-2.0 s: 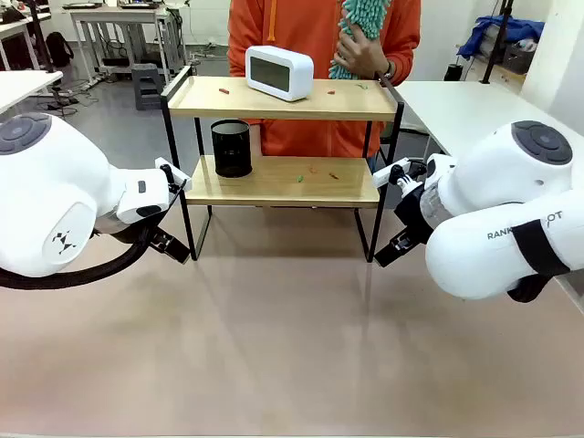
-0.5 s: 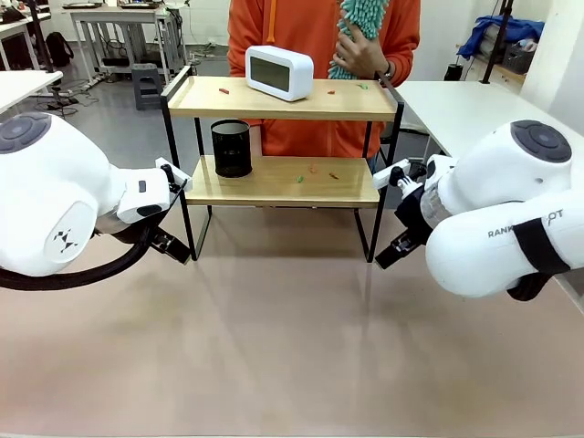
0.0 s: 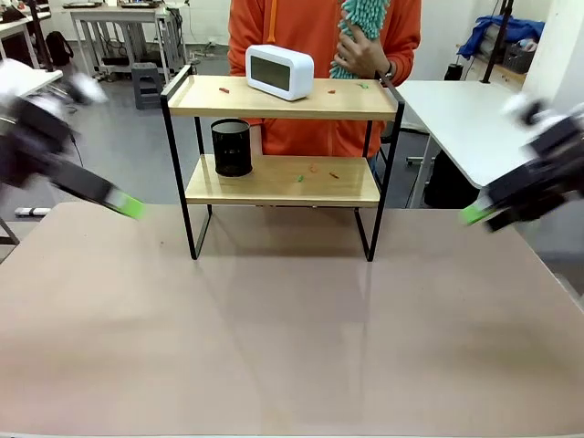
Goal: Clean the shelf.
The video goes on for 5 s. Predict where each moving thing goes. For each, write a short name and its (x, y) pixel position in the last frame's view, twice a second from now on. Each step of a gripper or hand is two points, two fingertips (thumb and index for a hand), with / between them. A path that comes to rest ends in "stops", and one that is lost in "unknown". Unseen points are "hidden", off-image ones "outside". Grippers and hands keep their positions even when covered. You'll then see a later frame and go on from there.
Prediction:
teal microfiber duster: (362, 26) (367, 26) (379, 26) (410, 61) (442, 95) (448, 103) (445, 105) stops
hand on the right: (350, 24)/(339, 35) (353, 26)/(343, 35) (363, 33)/(352, 40) (387, 63)/(371, 77) (410, 93)/(390, 114) (415, 100)/(394, 122) (413, 101)/(391, 123) stops
robot's left gripper: (138, 216)/(129, 211) outside outside outside stops
robot's right gripper: (490, 230)/(466, 218) outside outside outside outside outside (514, 152)/(503, 104) (485, 134)/(478, 86) (473, 135)/(465, 86) (461, 123)/(459, 107) (458, 122)/(456, 111)

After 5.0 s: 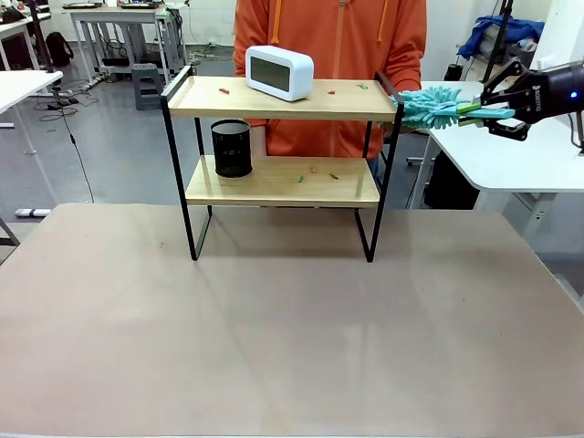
teal microfiber duster: (443, 109) (486, 124) (528, 139) (562, 154) (566, 168) (570, 182) (570, 183) (570, 172) (530, 65) (526, 41) (467, 46)
white digital clock: (279, 73) (279, 73) (279, 73) (279, 73) (279, 73) (279, 73) (291, 36) (287, 20) (294, 15) (310, 10) (331, 7)
hand on the left: outside outside outside outside outside (277, 45)/(245, 26) (276, 28)/(267, 35) (276, 32)/(293, 27) (283, 30)/(306, 25) (298, 23)/(322, 19) (317, 18)/(343, 15)
robot's right gripper: (458, 122)/(456, 111) (456, 123)/(455, 116) (523, 129)/(522, 123) outside outside outside outside outside outside outside (516, 76)/(510, 75)

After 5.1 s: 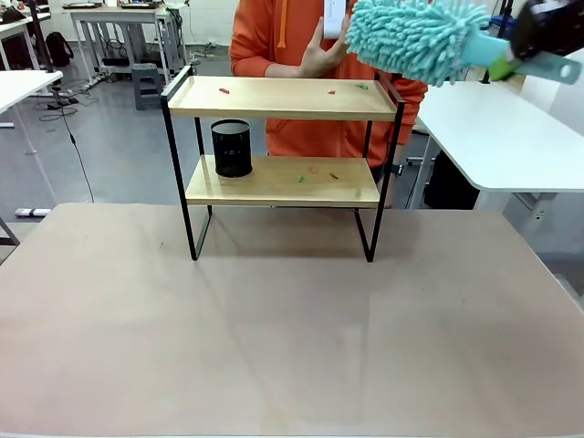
teal microfiber duster: (452, 47) (431, 58) (404, 84) (371, 84) (309, 76) (281, 83) (336, 98) (433, 87) (530, 59) (571, 90) (575, 161)
white digital clock: (335, 6) (336, 6) (333, 6) (333, 7) (334, 8) (334, 9) (334, 10) (333, 9) (330, 7) (316, 24) (292, 54)
red paper scrap: (224, 90) (224, 90) (224, 90) (224, 90) (224, 90) (213, 96) (226, 226) (240, 311) stops
orange paper scrap: (331, 92) (331, 92) (331, 92) (316, 92) (261, 92) (222, 99) (209, 243) (207, 336) stops
green paper scrap: (362, 87) (362, 87) hidden hidden hidden hidden (192, 289) stops
hand on the left: (321, 17)/(347, 15) (323, 16)/(348, 15) (320, 16)/(344, 15) (320, 17)/(344, 16) (320, 18)/(345, 18) (320, 19)/(345, 20) (320, 19)/(345, 20) (318, 17)/(343, 19) (315, 16)/(340, 18) (303, 23)/(314, 27) (284, 35)/(274, 43)
robot's right gripper: (498, 76)/(492, 76) (463, 89)/(455, 89) (436, 116)/(429, 116) (405, 115)/(399, 115) (341, 101)/(335, 101) (316, 105)/(310, 105) (388, 124)/(386, 123) (531, 114)/(534, 109) outside outside outside

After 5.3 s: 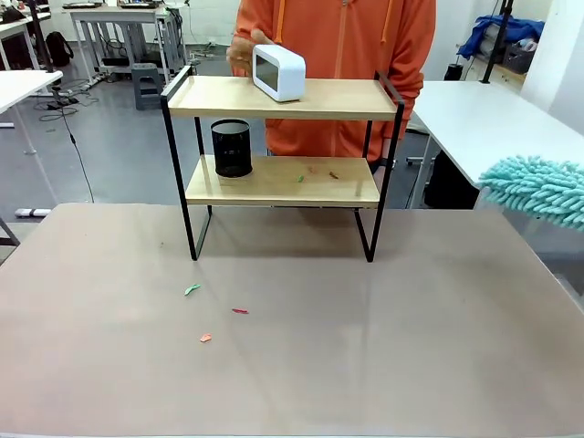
teal microfiber duster: (577, 203) (575, 203) (575, 203) (546, 208) (499, 216) (452, 224) (424, 203) (396, 181) (373, 172) (360, 184) (347, 195)
black mesh pen holder: (232, 148) (230, 148) (279, 82) (304, 41) (306, 26) (308, 12) (322, 14) (336, 17) (341, 17) (330, 15) (319, 12)
orange paper scrap: (313, 170) (313, 170) (313, 170) (313, 170) (313, 170) (313, 170) (313, 170) (313, 170) (308, 171) (295, 175) (283, 178)
hand on the left: (273, 43)/(249, 52) (255, 130)/(216, 135) (280, 75)/(269, 78) (295, 30)/(300, 32) (297, 16)/(303, 16) (299, 2)/(307, 0) (312, 4)/(321, 4) (325, 7)/(336, 7) (329, 7)/(341, 8) (319, 4)/(332, 4) (308, 2)/(322, 0)
robot's right gripper: outside outside outside outside (568, 277)/(567, 276) (541, 271)/(540, 270) (463, 239)/(459, 237) (415, 205)/(411, 203) (399, 207)/(394, 205) (390, 223)/(385, 221) (376, 236)/(371, 234)

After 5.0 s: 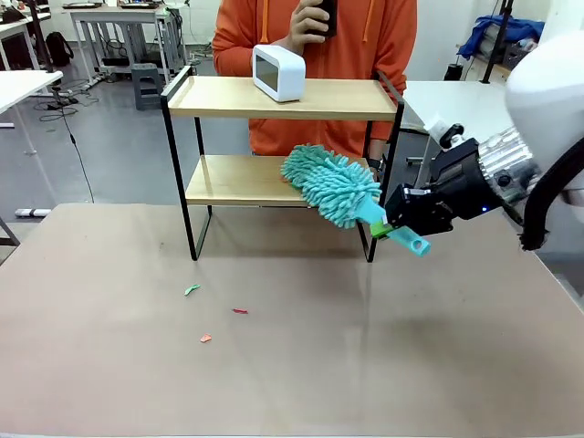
teal microfiber duster: (347, 195) (338, 213) (371, 221) (466, 214) (561, 207) (576, 193) (575, 190) (575, 190) (562, 131) (536, 138) (494, 217)
black mesh pen holder: (319, 12) (323, 12) (326, 12) (326, 13) (327, 14) (327, 14) (322, 42) (268, 116) (240, 142) (229, 150) (229, 150)
orange paper scrap: (283, 178) (253, 248) (235, 289) stops
hand on the left: (308, 2)/(322, 0) (312, 2)/(325, 0) (314, 2)/(327, 0) (314, 2)/(327, 1) (315, 3)/(327, 2) (315, 3)/(328, 1) (311, 25)/(325, 28) (277, 99)/(255, 105) (259, 133)/(220, 129) (253, 146)/(207, 134) outside
robot's left gripper: outside outside outside outside outside outside outside outside outside/(10, 178) (112, 161)/(146, 175) (143, 178)/(176, 191)
robot's right gripper: (376, 236)/(371, 234) (392, 272)/(391, 268) (416, 260)/(417, 256) outside outside outside outside outside outside outside outside

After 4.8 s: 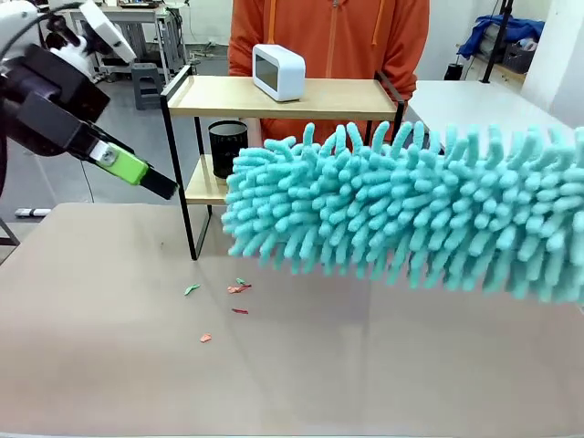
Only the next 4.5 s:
teal microfiber duster: (511, 214) (468, 221) (426, 228) (383, 235) (380, 235) (380, 237) (381, 237) (381, 241) (363, 234) (333, 218)
robot's left gripper: (144, 180)/(177, 193) (179, 186)/(214, 200) (237, 212)/(268, 228) (254, 243)/(293, 256) (273, 262)/(291, 266) (274, 275)/(278, 276) (274, 275)/(281, 276) (273, 277)/(280, 278) (266, 285)/(272, 285) (244, 256)/(251, 257)
robot's right gripper: outside outside (565, 269)/(572, 268) (527, 248)/(532, 246) (521, 246)/(527, 244) (523, 246)/(529, 244) (524, 248)/(530, 245) (519, 245)/(554, 227) (502, 175)/(530, 113) (483, 248)/(479, 198)

